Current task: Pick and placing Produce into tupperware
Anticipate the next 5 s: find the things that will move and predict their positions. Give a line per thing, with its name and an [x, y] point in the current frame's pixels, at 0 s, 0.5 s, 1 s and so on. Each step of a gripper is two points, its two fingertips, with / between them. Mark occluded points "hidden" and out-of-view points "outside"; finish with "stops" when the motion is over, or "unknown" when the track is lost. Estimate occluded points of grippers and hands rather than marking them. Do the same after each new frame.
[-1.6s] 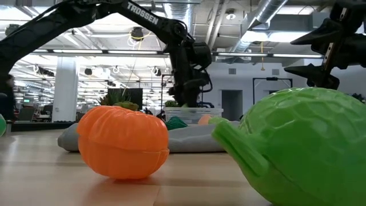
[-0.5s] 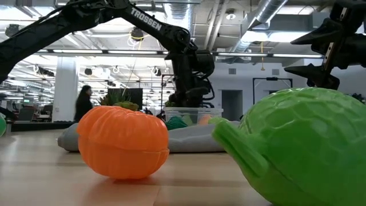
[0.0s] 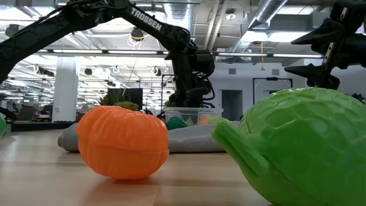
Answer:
robot's left gripper: [188, 122]/[195, 123] [191, 105]/[197, 105] [176, 66]/[179, 62] [158, 8]/outside outside [82, 13]/outside [65, 34]/[71, 23] [60, 47]/[67, 40] [56, 48]/[64, 40] stops
robot's right gripper: [293, 44]/[286, 70] [293, 44]/[286, 70] [294, 44]/[287, 69] [294, 45]/[286, 69] [293, 43]/[286, 69] [291, 38]/[284, 62] [287, 31]/[283, 57] [256, 72]/[254, 79] [243, 94]/[237, 94] [242, 114]/[237, 113] [239, 119]/[235, 117]

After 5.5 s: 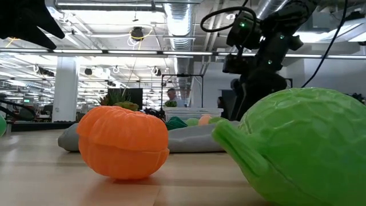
orange toy carrot: hidden hidden hidden hidden hidden hidden hidden hidden hidden [224, 106] [218, 96]
robot's right gripper: [240, 119]/[234, 117] [240, 119]/[233, 117] [240, 118]/[231, 116] [242, 123]/[232, 121] [233, 129]/[224, 126] [234, 128]/[224, 126] [233, 128]/[225, 126] [233, 127]/[227, 127] [232, 127]/[228, 127] [229, 110]/[225, 112] [216, 79]/[216, 83]

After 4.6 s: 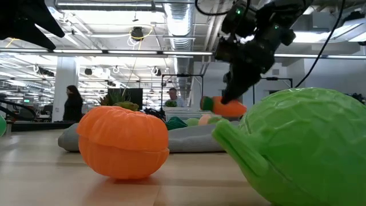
orange toy carrot: [224, 106] [216, 94] [209, 81] [206, 78] [199, 83] [194, 100] [199, 107] [201, 108] [201, 108] [201, 108] [202, 113]
robot's left gripper: [55, 48]/[63, 37] [56, 48]/[63, 37] [57, 47]/[64, 36] [59, 46]/[66, 34] [59, 45]/[66, 33] [61, 43]/[69, 31] stops
robot's right gripper: [226, 102]/[223, 104] [213, 77]/[214, 81] [208, 77]/[210, 80] [206, 73]/[210, 77] [196, 79]/[200, 83] [191, 97]/[196, 100] [198, 103]/[203, 106] stops

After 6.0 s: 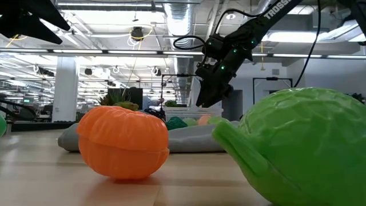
robot's right gripper: [198, 104]/[204, 107] [204, 103]/[208, 107] [207, 89]/[210, 93] [225, 87]/[225, 92] [238, 93]/[237, 99] [233, 104]/[232, 108] [229, 107]/[229, 111] [228, 108]/[229, 111] [228, 113]/[228, 116] [230, 122]/[229, 124] [227, 119]/[226, 120]

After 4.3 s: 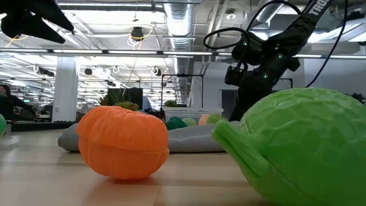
robot's right gripper: [231, 122]/[230, 124] [229, 122]/[229, 123] [228, 120]/[227, 121] [232, 122]/[229, 122] [230, 121]/[229, 122] [234, 123]/[231, 124] [229, 117]/[227, 119] stops

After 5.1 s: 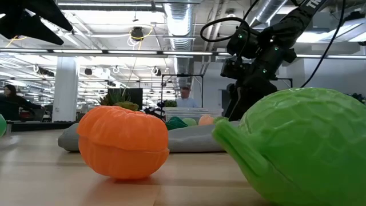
light green leafy toy vegetable: [221, 122] [222, 117] [197, 122] [195, 122] stops
robot's right gripper: [232, 120]/[226, 119] [233, 127]/[227, 126] [215, 129]/[212, 129] [215, 124]/[214, 127] [210, 121]/[215, 127] [202, 117]/[209, 124] [198, 113]/[206, 118] [198, 114]/[207, 119] [198, 114]/[208, 119] [198, 117]/[209, 121] [200, 117]/[210, 122]

